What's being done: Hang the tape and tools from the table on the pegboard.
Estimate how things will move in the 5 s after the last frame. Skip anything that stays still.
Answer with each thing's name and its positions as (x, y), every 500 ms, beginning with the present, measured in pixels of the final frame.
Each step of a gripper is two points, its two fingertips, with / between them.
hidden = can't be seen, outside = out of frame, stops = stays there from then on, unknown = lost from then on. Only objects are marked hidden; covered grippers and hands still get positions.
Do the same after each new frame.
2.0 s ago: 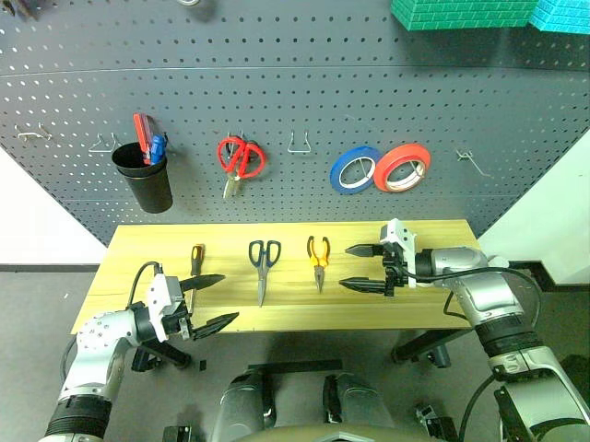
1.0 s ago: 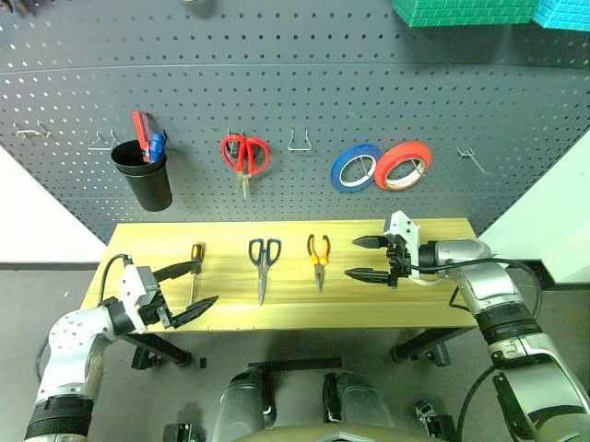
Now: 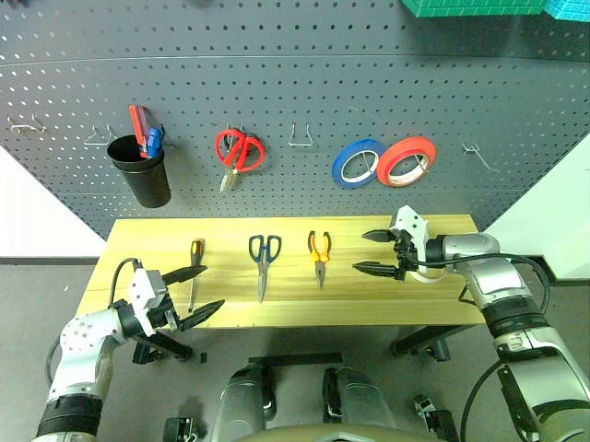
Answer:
white tape roll: (428, 266) (421, 263) (422, 256) (421, 242) (417, 235) (434, 226) (452, 192) (482, 136) (466, 122) (446, 123) (446, 135)
orange and black pliers: (319, 257) (314, 256) (314, 251) (311, 238) (308, 231) (308, 229) (304, 229) (301, 230) (299, 233) (301, 239) (305, 245)
blue-handled scissors: (264, 262) (259, 263) (259, 259) (254, 247) (249, 241) (248, 239) (244, 240) (242, 242) (239, 245) (243, 250) (248, 255)
orange and black screwdriver: (195, 270) (190, 273) (188, 269) (178, 260) (173, 255) (171, 254) (168, 256) (165, 259) (163, 264) (169, 268) (176, 272)
left gripper: (207, 267)/(225, 300) (230, 252)/(246, 285) (254, 239)/(272, 272) (280, 244)/(293, 275) (278, 246)/(292, 279) (275, 231)/(291, 264) (275, 213)/(288, 250) (269, 190)/(280, 232) (266, 173)/(277, 217) (260, 175)/(275, 219) (254, 191)/(269, 233)
right gripper: (361, 236)/(352, 265) (387, 228)/(372, 254) (410, 236)/(394, 262) (411, 234)/(397, 261) (404, 231)/(398, 247) (420, 224)/(415, 234) (435, 201)/(428, 207) (459, 150)/(452, 156) (445, 134)/(438, 140) (425, 132)/(417, 136) (446, 161)/(416, 192)

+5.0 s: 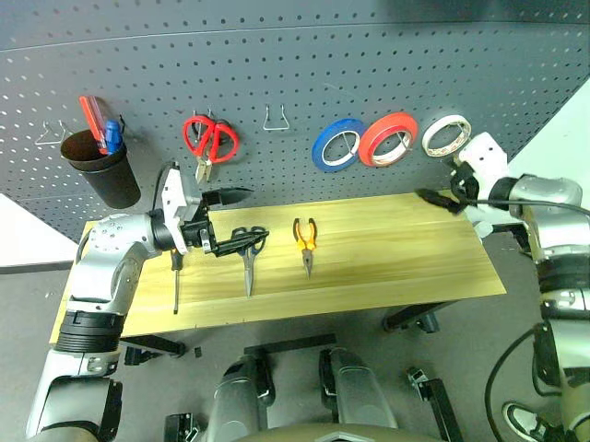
white tape roll: (446, 135) (439, 144) (446, 139) (468, 112) (488, 99) (489, 99) (489, 100) (483, 107) (478, 116) (462, 131) (446, 147)
orange and black pliers: (305, 245) (304, 250) (306, 247) (308, 229) (310, 222) (307, 223) (305, 224) (304, 226) (313, 227) (303, 175) (278, 94)
blue-handled scissors: (248, 255) (248, 260) (249, 257) (248, 241) (249, 232) (248, 232) (247, 233) (246, 236) (246, 240) (247, 248) (247, 257)
orange and black screwdriver: (176, 272) (178, 277) (179, 273) (175, 256) (172, 247) (171, 247) (170, 248) (168, 251) (169, 255) (171, 261) (174, 268)
left gripper: (254, 191)/(269, 233) (238, 224)/(255, 256) (223, 236)/(242, 262) (222, 236)/(243, 261) (227, 234)/(251, 257) (223, 231)/(247, 254) (217, 229)/(241, 253) (212, 225)/(236, 250) (210, 214)/(232, 243) (198, 195)/(221, 228) (182, 165)/(207, 201)
right gripper: (446, 161)/(416, 192) (385, 213)/(360, 232) (346, 214)/(320, 226) (326, 212)/(302, 226) (315, 203)/(295, 215) (305, 211)/(291, 222) (301, 215)/(291, 223) (303, 218)/(293, 225) (310, 221)/(301, 230) (302, 169)/(288, 179) (286, 87)/(265, 98)

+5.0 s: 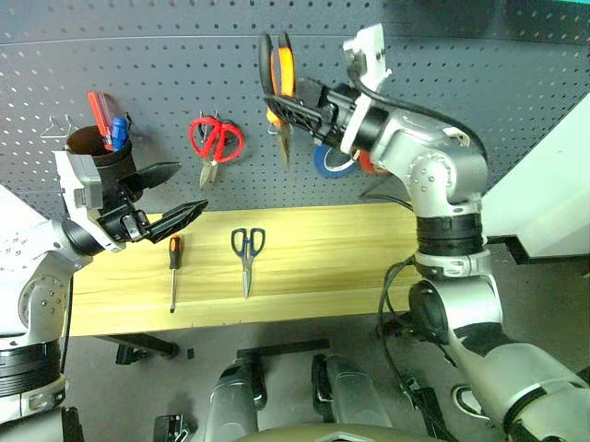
white tape roll: (446, 147) (443, 157) (445, 160) (446, 166) (449, 168) (450, 168) (453, 168) (468, 149) (476, 128) (476, 110) (474, 106)
orange and black pliers: (278, 94) (270, 75) (275, 85) (286, 120) (301, 138) (301, 137) (304, 136) (307, 115) (302, 93) (292, 75) (287, 71)
blue-handled scissors: (247, 257) (250, 262) (253, 262) (256, 264) (258, 265) (258, 265) (260, 264) (262, 252) (257, 242) (250, 234) (248, 230)
orange and black screwdriver: (174, 268) (178, 271) (182, 270) (186, 272) (189, 272) (188, 272) (191, 272) (190, 261) (183, 250) (173, 246) (170, 246)
left gripper: (182, 165)/(207, 201) (174, 164)/(204, 198) (174, 169)/(204, 202) (174, 172)/(204, 205) (179, 179)/(207, 212) (177, 205)/(206, 233) (183, 231)/(215, 244) (220, 234)/(251, 241) (236, 235)/(264, 240) (239, 240)/(265, 242) (244, 242)/(259, 243)
right gripper: (286, 87)/(265, 98) (272, 72)/(253, 74) (275, 76)/(256, 80) (278, 85)/(256, 91) (297, 85)/(272, 99) (310, 130)/(293, 158) (316, 197)/(301, 225) (347, 215)/(333, 242) (368, 213)/(354, 241) (381, 210)/(366, 239) (385, 203)/(370, 234)

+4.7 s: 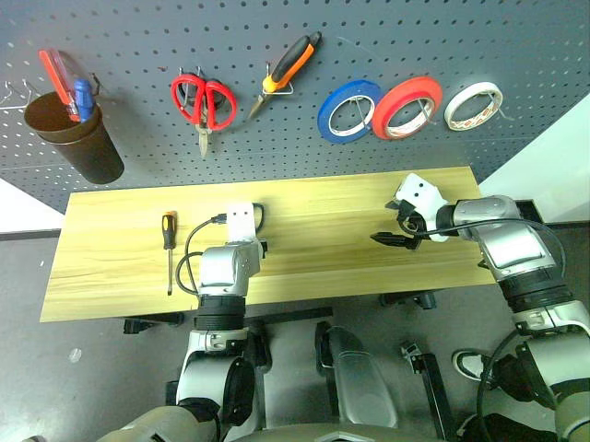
white tape roll: (473, 106) (475, 106) (477, 106) (471, 117) (462, 133) (454, 145) (448, 151) (447, 152) (447, 152) (457, 152) (472, 151)
orange and black pliers: (287, 72) (288, 71) (289, 70) (290, 83) (293, 103) (296, 117) (299, 122) (300, 124) (301, 124) (306, 121) (316, 116)
blue-handled scissors: (247, 233) (248, 228) (239, 232) (230, 220) (230, 195) (227, 173) (225, 162) (230, 156) (234, 159) (241, 157) (248, 151)
orange and black screwdriver: (170, 246) (170, 246) (170, 246) hidden hidden (183, 270) (185, 270) (185, 270) (185, 270) (189, 266) (195, 259)
left gripper: (242, 243)/(262, 245) (246, 242)/(257, 242) (236, 250)/(242, 250) (225, 242)/(232, 244) (224, 219)/(232, 223) (220, 199)/(229, 203) (219, 188)/(226, 191) (223, 181)/(231, 183) (211, 173)/(239, 182) (189, 180)/(231, 192) (169, 199)/(211, 207)
right gripper: (384, 206)/(370, 237) (385, 201)/(370, 231) (382, 194)/(367, 225) (379, 177)/(367, 209) (380, 156)/(370, 189) (377, 143)/(369, 178) (376, 137)/(366, 173) (377, 137)/(366, 173) (376, 136)/(364, 173) (357, 149)/(347, 187) (328, 174)/(320, 210)

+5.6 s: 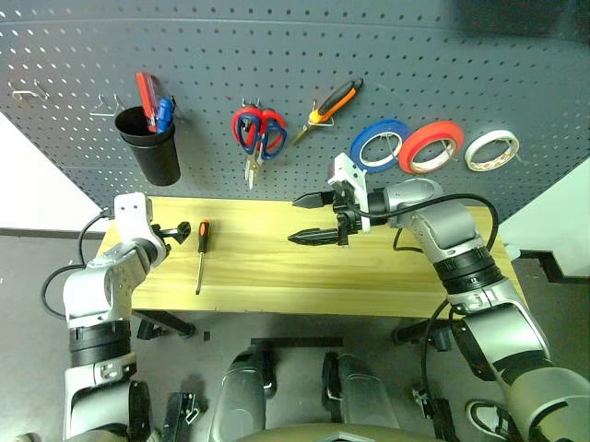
white tape roll: (491, 150) (528, 118) (529, 103) (522, 97) (512, 108) (486, 132) hidden (470, 155) (470, 156) (471, 158) (468, 162)
orange and black pliers: (328, 110) (340, 63) (333, 48) (322, 44) (321, 59) (313, 93) (317, 109) (318, 118) (317, 120) (316, 121) (315, 126)
blue-handled scissors: (257, 144) (252, 108) (240, 99) (226, 98) (229, 110) (237, 134) (245, 145) (249, 151) (248, 151) (249, 153) (250, 159)
orange and black screwdriver: (202, 250) (193, 232) (187, 227) (187, 233) (188, 229) (174, 158) (130, 79) (107, 51) (121, 92) (136, 120) (140, 125)
left gripper: (146, 221)/(187, 225) (164, 217)/(201, 219) (176, 220)/(194, 221) (183, 228)/(191, 229) (185, 224)/(194, 228) (172, 161)/(184, 167) (126, 74)/(144, 81) (103, 51)/(122, 57) (91, 72)/(129, 81) (114, 132)/(158, 153) (167, 199)/(191, 233)
right gripper: (292, 203)/(288, 239) (312, 211)/(303, 242) (323, 211)/(311, 241) (329, 206)/(319, 237) (334, 191)/(328, 225) (343, 144)/(341, 181) (340, 125)/(337, 162) (337, 122)/(333, 160) (336, 129)/(329, 169) (338, 148)/(334, 186) (339, 181)/(340, 217)

